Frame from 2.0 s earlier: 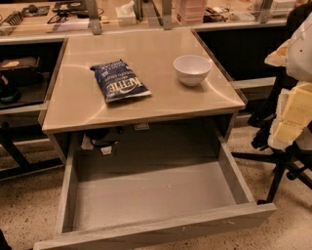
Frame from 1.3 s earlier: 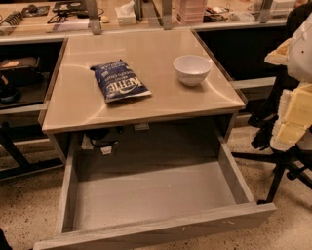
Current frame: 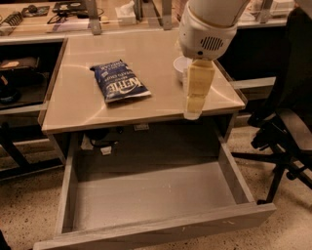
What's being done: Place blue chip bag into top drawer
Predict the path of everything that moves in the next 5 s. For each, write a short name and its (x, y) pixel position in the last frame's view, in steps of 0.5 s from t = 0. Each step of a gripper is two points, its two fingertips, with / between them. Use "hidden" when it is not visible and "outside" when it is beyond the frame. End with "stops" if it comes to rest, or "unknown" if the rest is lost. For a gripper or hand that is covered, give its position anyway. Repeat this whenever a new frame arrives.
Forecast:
robot gripper with yellow fingers: (192, 117)/(176, 45) (182, 111)/(169, 43) (157, 96)/(150, 38) (138, 85)/(133, 35) (133, 86)/(129, 38) (128, 89)/(125, 44) (123, 91)/(120, 50) (121, 94)/(119, 55) (119, 97)/(117, 60) (117, 98)/(115, 65) (116, 97)/(115, 72)

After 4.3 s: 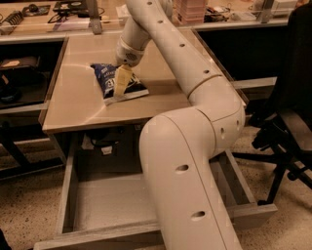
blue chip bag: (118, 83) (117, 81) (116, 80) (117, 78) (122, 74) (125, 74) (126, 80) (127, 86) (130, 100) (135, 117) (140, 135)
robot gripper with yellow fingers: (117, 98)/(116, 63) (116, 97)/(115, 70) (115, 96)/(115, 76) (115, 94)/(117, 78) (119, 92)/(121, 75) (122, 92)/(124, 75) (123, 98)/(125, 80) (123, 104)/(125, 86) (126, 117)/(127, 99) (129, 134)/(131, 116) (133, 150)/(134, 133)

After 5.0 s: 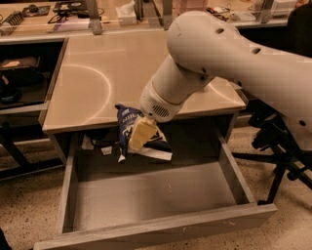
blue chip bag: (140, 135) (142, 149) (144, 163) (143, 173) (136, 175) (129, 177) (121, 182) (111, 187) (108, 193) stops
robot gripper with yellow fingers: (133, 150)/(134, 133) (134, 165)/(135, 147) (135, 179)/(137, 161) (133, 189)/(135, 172) (127, 190)/(129, 173) (120, 192)/(123, 175) (112, 196)/(114, 180) (102, 203)/(105, 186) (99, 208)/(102, 192) stops

